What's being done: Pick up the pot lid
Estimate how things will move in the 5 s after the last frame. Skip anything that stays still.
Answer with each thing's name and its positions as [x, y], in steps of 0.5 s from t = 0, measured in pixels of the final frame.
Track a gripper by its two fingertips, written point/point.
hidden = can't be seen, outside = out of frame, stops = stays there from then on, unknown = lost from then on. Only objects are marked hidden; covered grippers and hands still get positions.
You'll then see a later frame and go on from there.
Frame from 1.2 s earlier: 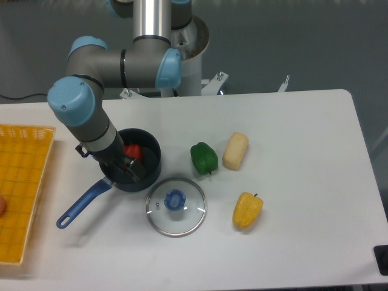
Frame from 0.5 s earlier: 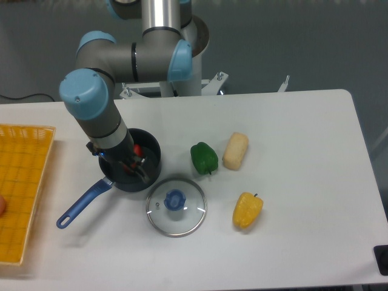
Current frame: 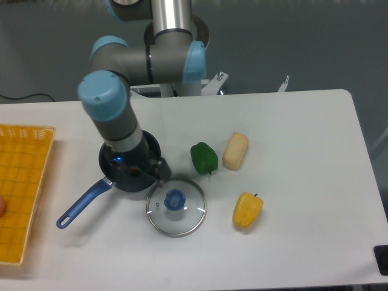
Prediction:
gripper: [160, 184]/[129, 174] [182, 186]/[148, 180] [194, 195]/[162, 189] [199, 200]/[167, 193] [198, 206]/[167, 199] [194, 207]/[163, 200] [191, 205]/[160, 198] [187, 206]/[157, 198] [186, 204]/[157, 194] [184, 204]/[160, 196] [181, 203]/[164, 197]

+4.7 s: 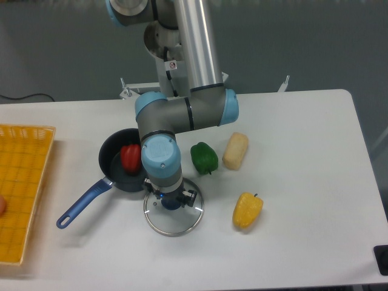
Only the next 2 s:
glass pot lid with blue knob: [173, 206] [173, 207] [174, 204] [175, 199] [176, 196]
gripper: [184, 204]/[161, 196] [180, 204]/[165, 199] [181, 206]/[167, 201] [180, 198]/[167, 190] [182, 196]/[168, 188]

